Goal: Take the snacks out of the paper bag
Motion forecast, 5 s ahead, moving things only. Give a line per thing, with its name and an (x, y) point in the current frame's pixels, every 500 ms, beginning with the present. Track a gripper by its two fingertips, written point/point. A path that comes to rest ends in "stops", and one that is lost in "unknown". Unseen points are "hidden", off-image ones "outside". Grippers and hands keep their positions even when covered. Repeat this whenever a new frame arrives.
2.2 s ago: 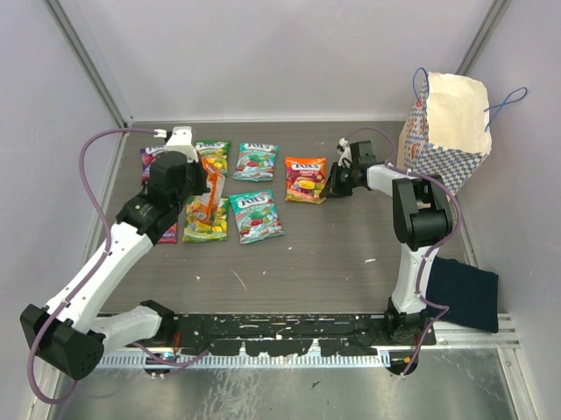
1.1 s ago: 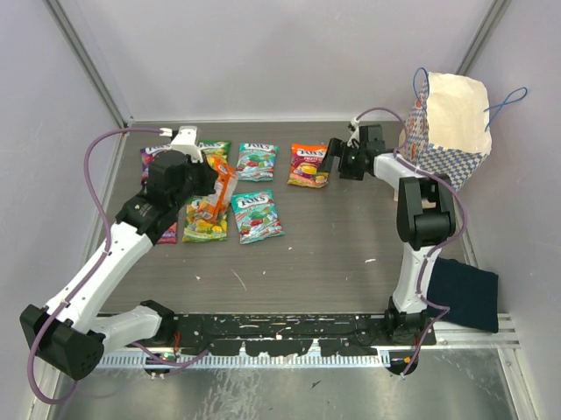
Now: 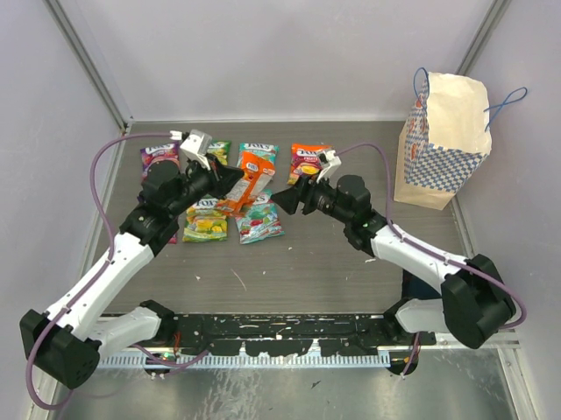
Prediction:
orange Fox's candy packet: (245, 185) (244, 184) (239, 182) (234, 183) (232, 185) (234, 185) (244, 189) (294, 204) (316, 211) (320, 219) (321, 226)
robot's left gripper: (243, 171)/(244, 171) (242, 170)/(243, 170) (236, 165)/(237, 164) (229, 163)/(229, 162) (229, 165)/(229, 164) (232, 165)/(232, 165) (234, 164)/(234, 164) (291, 168)/(292, 168) (315, 184)/(321, 185) (269, 162)/(297, 168) (216, 161)/(246, 164)
robot's right gripper: (274, 195)/(288, 190) (252, 201)/(269, 197) (232, 225)/(261, 215) (232, 224)/(258, 210) (227, 218)/(248, 205) (230, 212)/(237, 207) (246, 209)/(246, 209) (316, 203)/(317, 203) (328, 224)/(328, 224) (335, 233)/(335, 233) (343, 244)/(343, 244)

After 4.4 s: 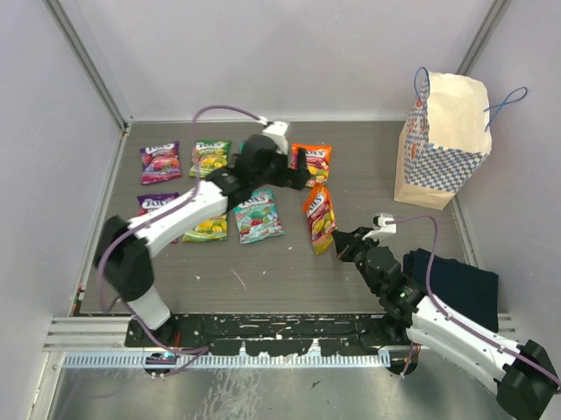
orange Fox's candy packet: (320, 218) (321, 225) (317, 231) (310, 232) (311, 229) (312, 223) (312, 216) (311, 212) (311, 211) (311, 214) (311, 217)
robot's left gripper: (281, 168)/(309, 174) (217, 160)/(247, 163) (210, 163)/(240, 163) (209, 166)/(239, 166) (212, 168)/(241, 167) (212, 168)/(242, 168) (214, 169)/(242, 168) stops
robot's right gripper: (334, 232)/(334, 232) (342, 243)/(343, 243) (337, 250)/(337, 250) (333, 253)/(333, 253) (336, 250)/(337, 250) (337, 240)/(337, 240) (337, 235)/(337, 236) (335, 230)/(335, 231) (329, 231)/(329, 231) (329, 233)/(329, 233) (331, 223)/(335, 245)

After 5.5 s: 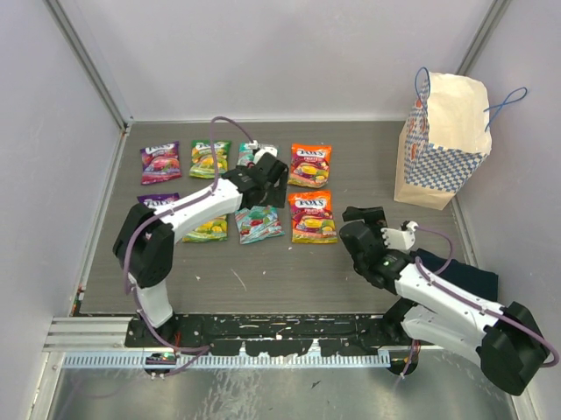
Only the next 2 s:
robot's left gripper: (246, 197)/(276, 200) (243, 207)/(272, 210) (248, 211)/(275, 217) (249, 211)/(275, 219) (242, 186)/(270, 192)
robot's right gripper: (350, 209)/(358, 235) (356, 207)/(365, 233) (357, 207)/(367, 233) stops

